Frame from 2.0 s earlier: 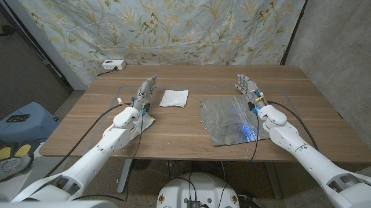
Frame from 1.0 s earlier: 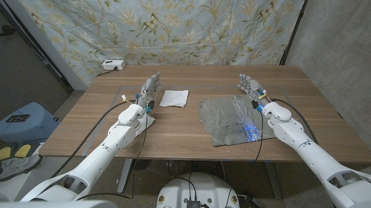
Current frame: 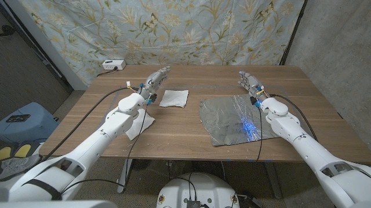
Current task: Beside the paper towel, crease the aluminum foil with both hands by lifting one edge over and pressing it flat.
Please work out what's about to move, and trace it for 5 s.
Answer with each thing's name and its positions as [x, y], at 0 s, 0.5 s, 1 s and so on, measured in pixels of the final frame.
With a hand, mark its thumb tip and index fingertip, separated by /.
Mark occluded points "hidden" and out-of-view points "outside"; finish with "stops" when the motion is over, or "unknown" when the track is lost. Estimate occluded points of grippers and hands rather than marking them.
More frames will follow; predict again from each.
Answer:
left robot hand: [166, 77]/[169, 67] [173, 74]/[177, 64] [181, 73]/[186, 65] [187, 76]/[192, 68] [194, 79]/[198, 70] [200, 81]/[204, 72] [202, 88]/[207, 80] [201, 92]/[207, 86] [201, 94]/[207, 89] [202, 97]/[207, 93] [203, 98]/[208, 95]
right robot hand: [239, 82]/[240, 72] [239, 80]/[241, 70] [241, 80]/[242, 69] [243, 79]/[244, 69] [246, 79]/[247, 69] [249, 79]/[250, 68] [251, 79]/[252, 68] [254, 78]/[255, 68] [256, 78]/[256, 68] [258, 79]/[258, 68] [260, 79]/[260, 69]

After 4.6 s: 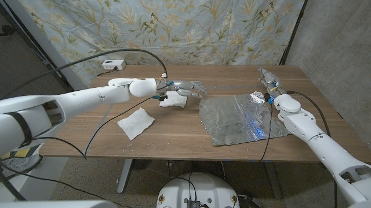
left robot hand: [202, 97]/[208, 94] [204, 99]/[208, 96] [205, 100]/[209, 98] [205, 101]/[207, 100] [204, 102]/[206, 101] [204, 102]/[205, 102] [203, 101]/[205, 101] [205, 104]/[206, 103] stops
right robot hand: [259, 79]/[259, 68] [261, 79]/[261, 69] [263, 80]/[263, 70] [263, 79]/[264, 69] [264, 78]/[265, 68] [266, 77]/[266, 67] [267, 77]/[267, 66] [267, 77]/[267, 66] [267, 78]/[266, 68] [267, 79]/[265, 70] [267, 80]/[264, 71]

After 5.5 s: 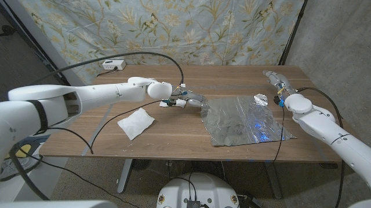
right robot hand: [267, 81]/[263, 72] [265, 81]/[259, 73] [264, 81]/[256, 76] [263, 83]/[259, 81] [260, 86]/[260, 84] [262, 87]/[263, 86] [263, 90]/[265, 88] [263, 92]/[265, 90] [262, 94]/[265, 91] stops

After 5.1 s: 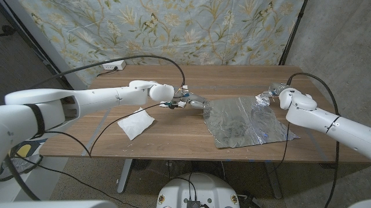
right robot hand: [261, 96]/[264, 94] [263, 97]/[266, 95] [264, 98]/[267, 96] [266, 98]/[269, 97] [266, 99]/[269, 97] [267, 100]/[269, 98] [267, 100]/[269, 98] [267, 99]/[269, 98] [268, 98]/[270, 97] [269, 97]/[271, 95] [269, 94]/[271, 92]

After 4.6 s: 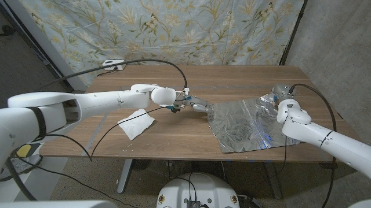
aluminum foil sheet: [250, 124] [250, 122] [251, 121] [250, 120] [249, 120] [248, 118] [247, 117] [246, 116] [244, 115] [242, 116] [239, 118]
right robot hand: [269, 96]/[271, 95] [269, 94]/[271, 92] [268, 91]/[270, 89] [265, 89]/[267, 87] [262, 87]/[263, 85] [258, 85]/[259, 82] [253, 83]/[254, 80] [248, 81]/[249, 79] [243, 79]/[245, 77] [239, 79]/[240, 77] [234, 81]/[235, 78]

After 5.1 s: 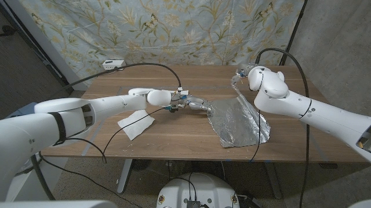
right robot hand: [233, 81]/[234, 79] [230, 84]/[231, 81] [227, 86]/[228, 84] [225, 88]/[225, 86] [223, 90]/[223, 87] [223, 90]/[223, 88] [223, 91]/[222, 88] [223, 92]/[221, 89] [224, 92]/[223, 89] [225, 92]/[224, 89] [227, 92]/[226, 89]

